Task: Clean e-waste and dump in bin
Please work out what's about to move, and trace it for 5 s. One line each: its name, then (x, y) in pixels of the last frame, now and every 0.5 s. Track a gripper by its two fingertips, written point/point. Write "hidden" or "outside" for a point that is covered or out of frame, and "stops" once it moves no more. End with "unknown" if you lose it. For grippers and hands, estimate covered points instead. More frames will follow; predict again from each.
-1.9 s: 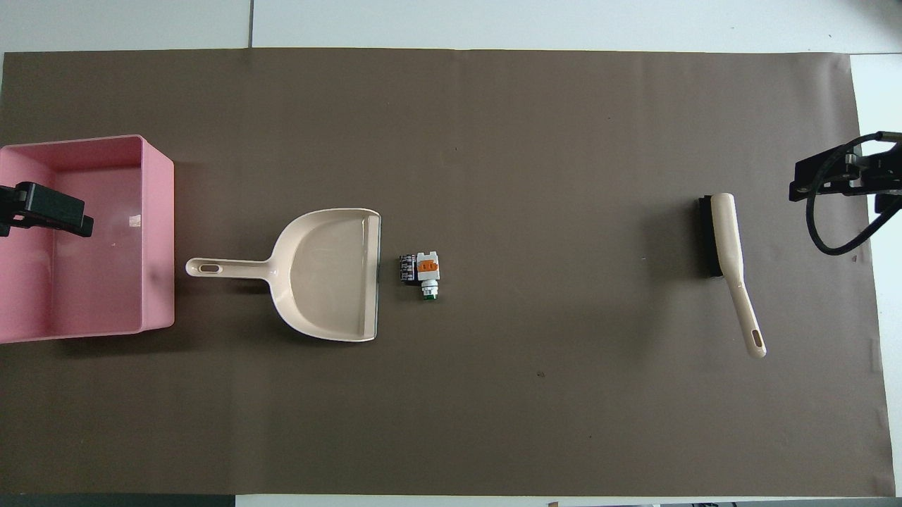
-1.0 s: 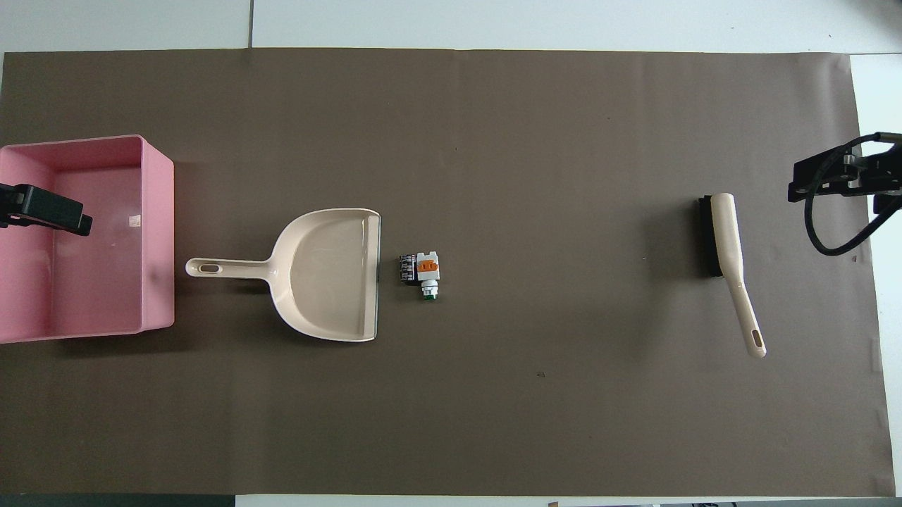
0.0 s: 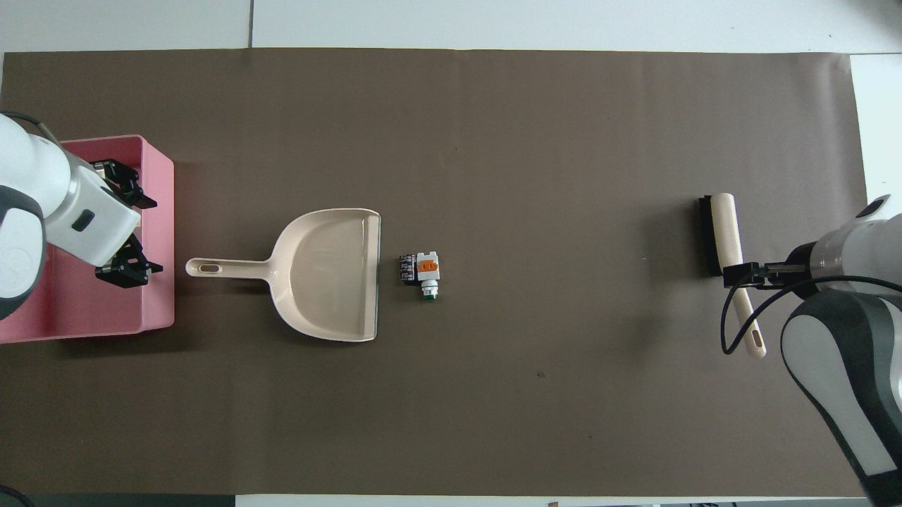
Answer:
beige hand brush with black bristles: (730, 265) (730, 265) (730, 265) (730, 265) (729, 260) (684, 249) (587, 263) (495, 287) (441, 300) (389, 307) (355, 306)
grey push-button switch with green cap: (428, 275) (428, 275) (428, 275) (428, 275) (428, 275) (428, 275) (428, 275) (428, 275) (415, 277) (371, 290) hidden
robot's left gripper: (149, 264)/(143, 205) (211, 283)/(210, 232) (237, 293)/(235, 245) (245, 292)/(244, 249) (248, 278)/(247, 261) (237, 263)/(237, 245) (238, 270)/(240, 251) (254, 268)/(256, 251) stops
robot's right gripper: (786, 281)/(728, 279) (772, 296)/(719, 296) (768, 303)/(717, 302) (755, 304)/(722, 305) (741, 302)/(727, 302) (704, 285)/(689, 285) (588, 303)/(573, 304) (505, 336)/(490, 338) (452, 331)/(438, 333) (397, 346)/(383, 348) (362, 341)/(347, 343)

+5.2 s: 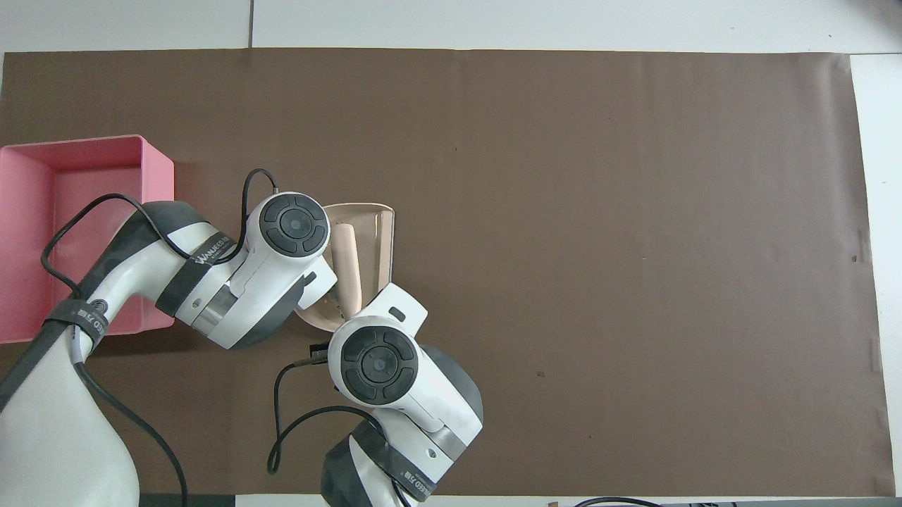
beige dustpan: (320, 268) (315, 261) (275, 249) (174, 232) (44, 223) (13, 222) (19, 230) (10, 234) (0, 237) (5, 238) (57, 237)
beige hand brush with black bristles: (350, 303) (402, 298) (545, 255) (669, 230) (730, 248) (742, 259) (737, 263) stops
small black electronic component: hidden hidden (270, 260) (170, 248) (35, 240) (2, 230) (48, 249) (128, 286) (128, 286) (128, 286) hidden
grey push-button switch with green cap: hidden (336, 287) (303, 276) (204, 263) (66, 257) (24, 252) (65, 259) (138, 269) (138, 269) (138, 269) hidden
robot's left gripper: (258, 268)/(259, 251) (258, 265)/(259, 248) (226, 255)/(227, 237) (111, 236)/(111, 216) outside outside outside outside outside outside outside
robot's right gripper: (362, 341)/(347, 343) (400, 345)/(383, 347) (555, 289)/(537, 287) (709, 268)/(692, 268) (763, 291)/(748, 292) (758, 298)/(744, 298) (755, 303)/(741, 304) (754, 305)/(740, 305) (753, 305)/(739, 306) (761, 306)/(729, 307) (766, 274)/(711, 277)

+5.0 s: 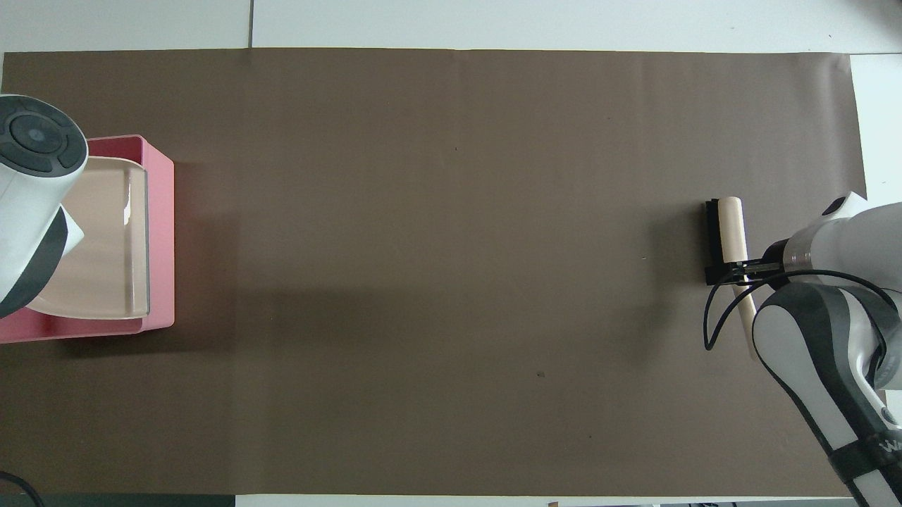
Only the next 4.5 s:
beige dustpan: (58, 237) (181, 251) (258, 262) (274, 267) (286, 269) stops
robot's left gripper: outside (88, 252)/(91, 230) (185, 260)/(187, 241) (214, 267)/(216, 249) (219, 266)/(221, 249) (210, 275)/(209, 229) (157, 295)/(126, 246) (141, 289)/(85, 270) (79, 240)/(8, 240) (35, 227)/outside
robot's right gripper: (766, 273)/(711, 276) (779, 226)/(714, 228) (886, 222)/(806, 219) outside/(828, 215) stops

